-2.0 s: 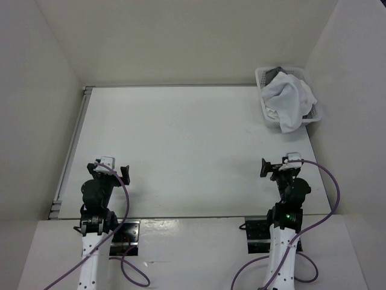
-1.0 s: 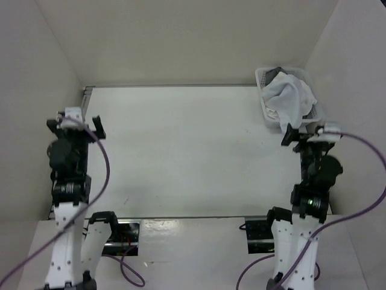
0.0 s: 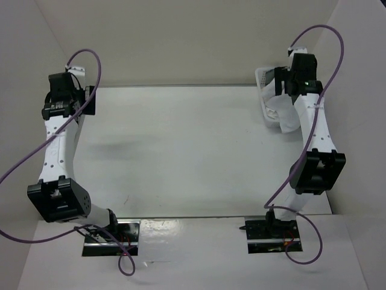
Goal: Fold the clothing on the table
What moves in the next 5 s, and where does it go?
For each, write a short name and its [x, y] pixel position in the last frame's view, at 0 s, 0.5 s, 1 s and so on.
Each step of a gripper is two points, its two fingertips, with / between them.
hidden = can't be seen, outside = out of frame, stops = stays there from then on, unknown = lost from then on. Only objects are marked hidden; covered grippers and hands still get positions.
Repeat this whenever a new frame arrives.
white cloth garment: [288, 101] [288, 101] [268, 85] [228, 123] [211, 174] [210, 185] [210, 186] [193, 166] [192, 143] [194, 140] [194, 140]
robot's left gripper: [64, 106]/[89, 107] [75, 124]/[98, 124] [77, 132]/[100, 130] [78, 135]/[101, 132] [85, 143]/[107, 142] [86, 143]/[108, 143] [86, 144]/[108, 145] [85, 145]/[107, 145] [90, 145]/[111, 146] [113, 145]/[131, 149] [117, 144]/[134, 148]
robot's right gripper: [283, 89]/[306, 87] [290, 89]/[310, 88] [296, 75]/[296, 75] [235, 78]/[237, 76] [225, 126]/[240, 118] [205, 177]/[210, 161] [218, 187]/[219, 184] [203, 168]/[203, 168] [195, 127]/[196, 126] [198, 145]/[207, 134] [202, 153]/[210, 143]

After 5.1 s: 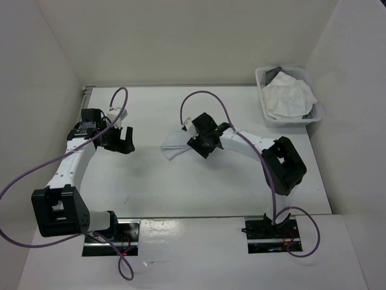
white cloth garment: [194, 140] [194, 140] [192, 139] [190, 138] [188, 138] [187, 139] [186, 141] [188, 154] [182, 148] [174, 139] [169, 134]
robot's left gripper: [117, 144]/[134, 149] [116, 145]/[133, 150] [117, 146]/[134, 151] [118, 146]/[134, 151] [119, 147]/[135, 152] [119, 147]/[135, 152] [119, 147]/[135, 152] [118, 148]/[135, 152] [117, 147]/[133, 153] [117, 149]/[134, 154] [133, 150]/[145, 153]
robot's right gripper: [204, 153]/[211, 143] [208, 142]/[216, 136] [204, 143]/[211, 137] [201, 147]/[206, 143] [198, 144]/[203, 141] [195, 144]/[198, 141] [187, 152]/[187, 152] [171, 147]/[171, 147] [159, 109]/[159, 109] [151, 109]/[161, 105] [194, 114]/[204, 109]

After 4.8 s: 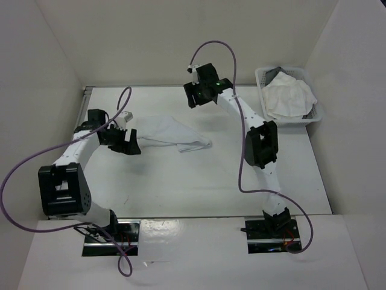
white cloth garment: [169, 134] [169, 134] [169, 134] [169, 134] [169, 134] [169, 134] [169, 134] [169, 134] [169, 134] [173, 132] [184, 128]
robot's left gripper: [127, 148]/[141, 152] [140, 145]/[145, 145] [139, 147]/[145, 146] [143, 144]/[143, 144] [143, 144]/[143, 144] [143, 144]/[143, 144] [143, 145]/[143, 145] [143, 145]/[143, 145] [143, 146]/[143, 146] [144, 147]/[144, 147] [150, 151]/[150, 151]
robot's right gripper: [188, 106]/[199, 101] [185, 136]/[192, 127] [186, 133]/[194, 124] [183, 138]/[190, 130] [162, 144]/[167, 135] [150, 138]/[155, 131] [146, 140]/[151, 134] [147, 143]/[150, 139] [149, 140]/[149, 140] [157, 122]/[157, 122] [180, 94]/[180, 94]

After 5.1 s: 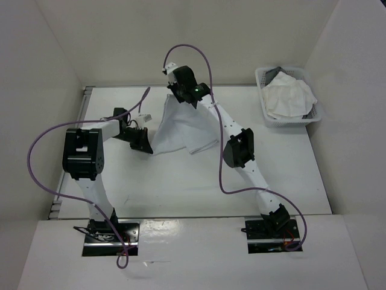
white cloth garment: [185, 127] [186, 130] [183, 138] [180, 144] [178, 144] [176, 144] [177, 142] [186, 142] [181, 140] [179, 142] [179, 143]
robot's left gripper: [153, 152]/[153, 152] [156, 158]/[156, 158] [158, 170]/[158, 170] [148, 159]/[148, 159] [147, 159]/[147, 159] [147, 160]/[147, 160] [146, 162]/[146, 162] [145, 164]/[145, 164] [142, 166]/[145, 167] [135, 139]/[143, 142] [146, 127]/[154, 130]
robot's right gripper: [180, 94]/[180, 94] [183, 97]/[183, 97] [170, 94]/[181, 88] [198, 125]/[205, 120] [203, 148]/[209, 143] [202, 147]/[202, 147] [201, 123]/[201, 123] [205, 98]/[205, 98] [202, 99]/[212, 93] [196, 122]/[205, 114] [199, 139]/[208, 132]

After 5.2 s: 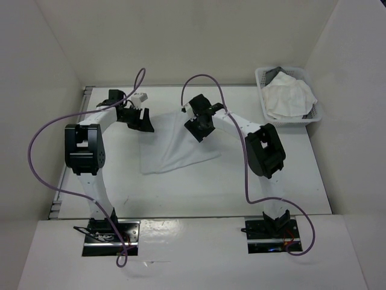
white cloth garment: [179, 143] [179, 143] [178, 143] [176, 143] [177, 147] [177, 147] [177, 147] [176, 147] [168, 151] [159, 150] [159, 147]
robot's left gripper: [145, 128]/[154, 131] [143, 129]/[156, 131] [143, 129]/[158, 131] [138, 129]/[154, 132] [122, 117]/[139, 121] [128, 129]/[145, 134] [138, 129]/[153, 136] [139, 130]/[154, 138] [136, 139]/[150, 147] [139, 154]/[152, 164] [134, 125]/[149, 134]
robot's right gripper: [199, 140]/[207, 132] [193, 141]/[201, 133] [192, 145]/[200, 138] [193, 147]/[202, 140] [195, 140]/[205, 131] [194, 144]/[205, 134] [198, 156]/[210, 146] [200, 163]/[211, 153] [202, 153]/[215, 144] [200, 121]/[213, 112] [195, 108]/[210, 99]

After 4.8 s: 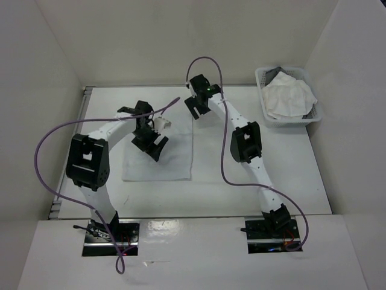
white cloth garment: [159, 147] [159, 147] [159, 148] [160, 148] [165, 147] [173, 146] [183, 143] stops
robot's left gripper: [145, 151]/[157, 160] [100, 130]/[118, 131] [85, 150]/[102, 145] [86, 151]/[102, 145] [87, 151]/[104, 146] [89, 152]/[105, 147] [94, 152]/[109, 148] [117, 138]/[132, 138] [127, 130]/[142, 129] [138, 123]/[150, 122] [143, 117]/[148, 117]
robot's right gripper: [198, 117]/[211, 109] [177, 117]/[191, 106] [154, 156]/[164, 143] [156, 160]/[166, 148] [169, 165]/[179, 151] [176, 163]/[186, 150] [187, 155]/[199, 144] [188, 157]/[200, 146] [185, 144]/[198, 132] [212, 93]/[227, 90] [202, 108]/[215, 104]

